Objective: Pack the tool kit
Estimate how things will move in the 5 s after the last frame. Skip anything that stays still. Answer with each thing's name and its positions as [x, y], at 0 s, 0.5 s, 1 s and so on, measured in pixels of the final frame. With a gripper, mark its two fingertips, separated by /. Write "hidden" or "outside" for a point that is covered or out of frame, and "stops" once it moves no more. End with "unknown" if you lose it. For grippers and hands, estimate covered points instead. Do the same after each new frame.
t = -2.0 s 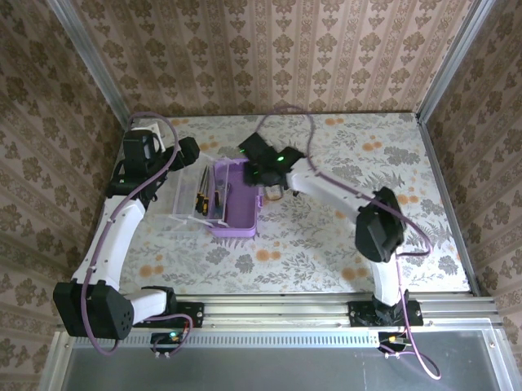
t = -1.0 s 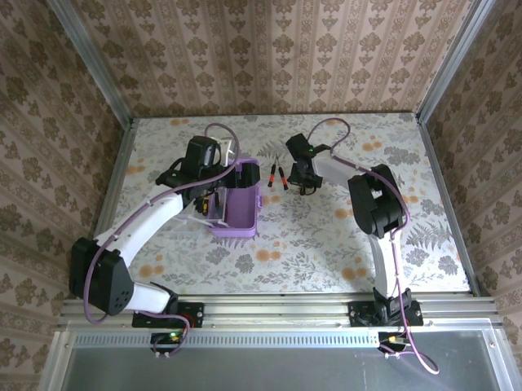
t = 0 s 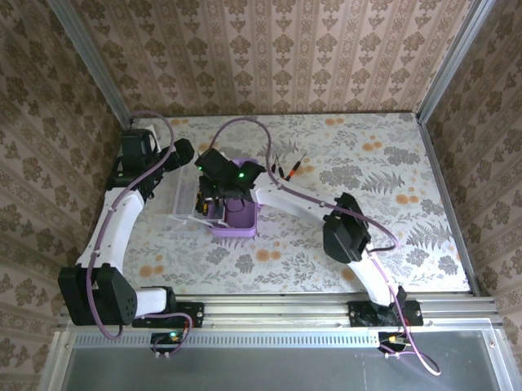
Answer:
orange and black screwdriver: [295, 168] [295, 168] [295, 168] [295, 168] [297, 168] [304, 167] [300, 166] [278, 164] [267, 165] [248, 156] [199, 165]
robot's left gripper: [162, 160]/[188, 148] [162, 159]/[188, 147] [165, 158]/[191, 146] [209, 169]/[236, 165] [209, 169]/[236, 166] [210, 169]/[236, 166] [241, 177]/[261, 176] [263, 187]/[277, 187] [267, 187]/[268, 187] [252, 178]/[254, 179] [191, 185]/[193, 185]
robot's right gripper: [209, 187]/[210, 186] [208, 197]/[215, 196] [221, 177]/[229, 177] [299, 157]/[310, 159] [293, 163]/[304, 165] [304, 164]/[306, 165] [302, 160]/[303, 161] [268, 166]/[269, 166] [267, 160]/[268, 161] [269, 140]/[279, 145] [299, 156]/[308, 161]

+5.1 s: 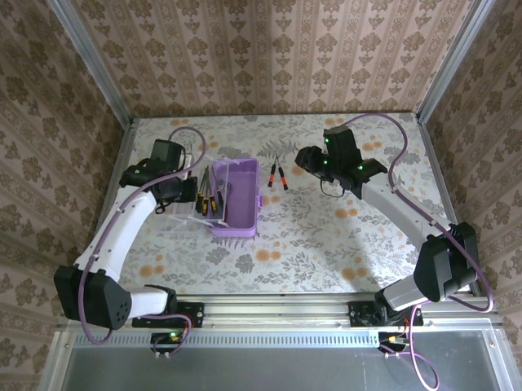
orange and black screwdriver: [188, 168] [187, 184] [183, 193] [183, 193] [183, 193] [183, 193] hidden hidden hidden hidden [183, 193]
orange and black screwdriver: [281, 173] [281, 173] [281, 173] [282, 173] [284, 173] [303, 174] [295, 169] [279, 163] [271, 165] [253, 164] [198, 169]
robot's left gripper: [189, 193]/[191, 193] [188, 204]/[191, 204] [179, 202]/[194, 202] [199, 150]/[223, 148] [218, 158]/[238, 155] [227, 160]/[246, 158] [265, 182]/[278, 183] [270, 186]/[280, 186] [272, 187]/[275, 187] [260, 184]/[263, 184] [198, 191]/[202, 191]
robot's right gripper: [299, 158]/[308, 163] [299, 160]/[308, 166] [297, 161]/[307, 166] [274, 169]/[287, 170] [280, 174]/[288, 173] [299, 174]/[300, 174] [297, 159]/[298, 159] [278, 163]/[279, 163] [270, 167]/[271, 167] [278, 150]/[288, 156] [295, 158]/[306, 165]

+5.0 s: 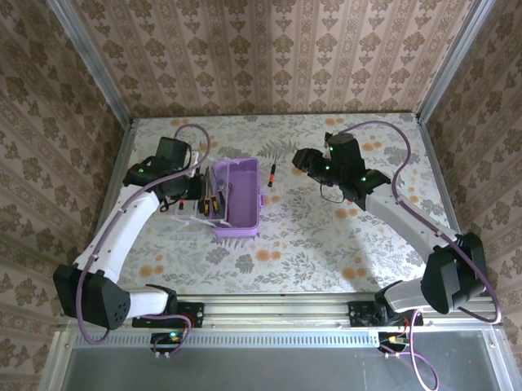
orange and black screwdriver: [198, 169] [193, 186] [194, 194] stops
orange and black screwdriver: [272, 172] [272, 172] [272, 172] [272, 172] [276, 173] [281, 175] [296, 170] [260, 167] [254, 164] [224, 166] [193, 173]
robot's left gripper: [198, 190]/[202, 190] [185, 208]/[189, 208] [181, 209]/[191, 209] [178, 168]/[197, 165] [190, 164]/[209, 162] [192, 163]/[210, 161] [212, 171]/[228, 170] [246, 178]/[254, 177] [253, 183]/[255, 183] [229, 177]/[231, 177] [185, 206]/[187, 206]
robot's right gripper: [295, 158]/[306, 165] [292, 159]/[303, 166] [292, 159]/[303, 166] [269, 168]/[284, 170] [270, 165]/[283, 166] [283, 172]/[285, 172] [296, 166]/[297, 166] [262, 161]/[263, 162] [251, 160]/[252, 160] [264, 146]/[274, 151] [283, 158]/[292, 163]

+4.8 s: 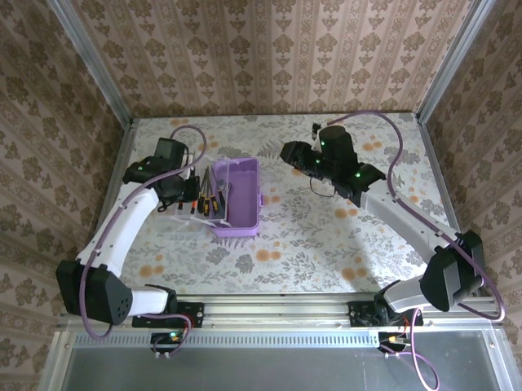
purple toolbox with clear lid: [214, 196] [214, 196] [214, 196] [214, 196] [218, 196] [241, 194] [250, 193] stops
yellow and black handled tool: [214, 197] [214, 197] [214, 197] [214, 197] [218, 197] [242, 195] [252, 194] [252, 194] [252, 194] [254, 191] [258, 190]
orange and black screwdriver: [182, 193] hidden hidden [182, 193] [187, 193] [213, 191] [223, 190] [223, 190] [223, 190] [226, 188] [234, 183]
orange and black screwdriver: [195, 196] [195, 196] [195, 196] [195, 196] [200, 196] [226, 193] [236, 192] [236, 192] [236, 192] [238, 191] [246, 186]
orange and black screwdriver: [193, 173] hidden [187, 196] [187, 196] [192, 196] [219, 193] [229, 192] [229, 192] [229, 192] [231, 191] [239, 186]
robot's left gripper: [192, 194]/[194, 194] [181, 208]/[184, 208] [171, 198]/[186, 200] [142, 192]/[170, 181] [168, 185]/[194, 176] [202, 180]/[228, 176] [165, 190]/[179, 180] [190, 204]/[196, 199] [198, 202]/[203, 199] [202, 201]/[203, 201] [199, 188]/[200, 187]
robot's right gripper: [282, 150]/[291, 156] [284, 159]/[293, 165] [284, 159]/[293, 165] [264, 183]/[276, 186] [277, 183]/[290, 186] [297, 179]/[309, 184] [306, 178]/[318, 182] [313, 181]/[323, 185] [310, 191]/[318, 195] [307, 193]/[314, 196] [299, 193]/[306, 196]

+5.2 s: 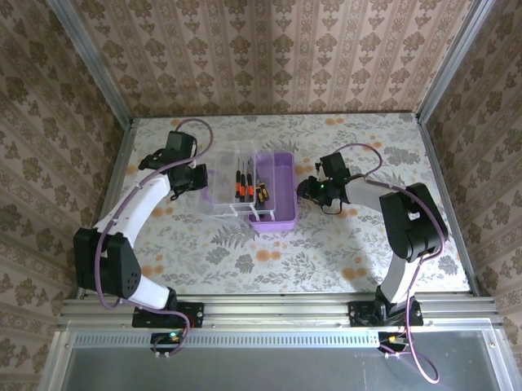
purple toolbox with clear lid: [250, 188] [254, 188] [260, 194] [260, 194] [261, 194] [260, 193] [259, 191] [256, 189] [254, 186] stops
orange and black screwdriver: [238, 181] [253, 182] [265, 196] [265, 196] [266, 196] [265, 195] [263, 195] [260, 192] [257, 190] stops
orange and black screwdriver: [250, 184] [264, 184] [274, 197] [274, 197] [275, 197] [274, 196] [272, 195] [269, 193] [266, 190] stops
orange and black screwdriver: [243, 184] [258, 184] [269, 197] [269, 197] [270, 197] [269, 196] [267, 195] [264, 193] [261, 190] stops
robot's left gripper: [200, 183]/[202, 183] [224, 168]/[226, 168] [273, 179]/[278, 180] [264, 168]/[283, 172] [240, 173]/[264, 181] [239, 174]/[261, 180] [238, 176]/[258, 182] [234, 174]/[252, 178] stops
robot's right gripper: [297, 193]/[304, 196] [294, 194]/[301, 197] [288, 196]/[294, 199] [298, 190]/[304, 194] [299, 190]/[309, 196] [297, 188]/[307, 194] [296, 187]/[307, 193] [286, 183]/[296, 194] [282, 179]/[288, 193] [278, 177]/[283, 192] [277, 178]/[280, 193]

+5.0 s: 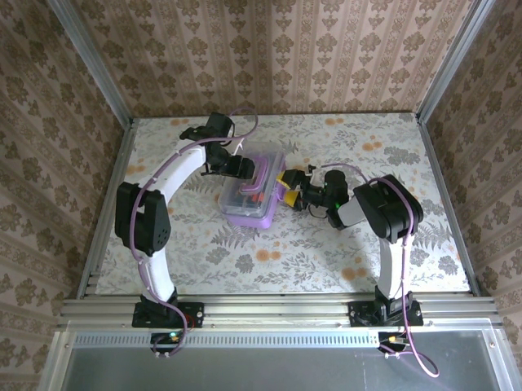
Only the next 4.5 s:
robot's right gripper: [276, 178]/[280, 193] [282, 173]/[284, 188] [275, 169]/[281, 180] [277, 180]/[284, 189] [275, 176]/[281, 185] [273, 177]/[280, 185] [274, 179]/[281, 186] [275, 179]/[281, 187] [277, 182]/[283, 189] [277, 181]/[285, 189]

